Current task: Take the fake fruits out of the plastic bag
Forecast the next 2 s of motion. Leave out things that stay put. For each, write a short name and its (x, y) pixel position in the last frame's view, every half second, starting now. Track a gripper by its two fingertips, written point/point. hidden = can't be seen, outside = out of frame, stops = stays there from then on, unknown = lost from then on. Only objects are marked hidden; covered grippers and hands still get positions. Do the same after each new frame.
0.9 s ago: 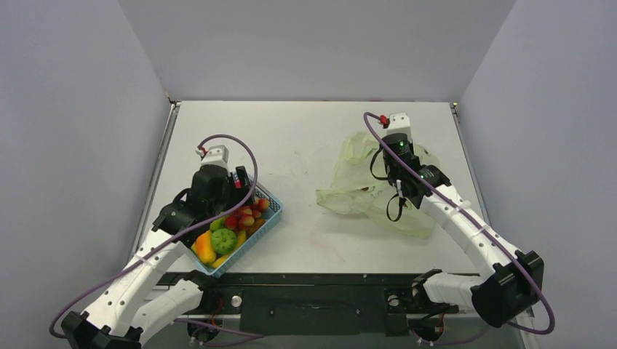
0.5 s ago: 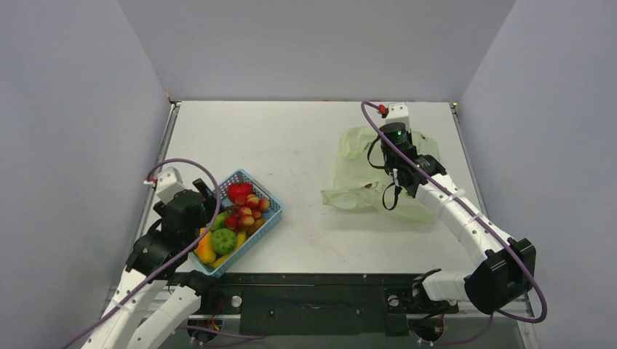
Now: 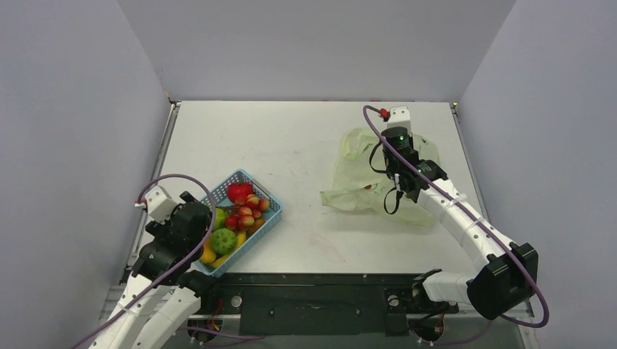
robot's left gripper: (178, 224)/(199, 206) (167, 225)/(193, 201) (168, 209)/(195, 187) (157, 174)/(189, 160) (108, 147)/(144, 139)
robot's right gripper: (399, 150)/(402, 150) (398, 149)/(400, 149) (393, 140)/(419, 140) (419, 123)/(455, 129) (511, 139)/(552, 157)

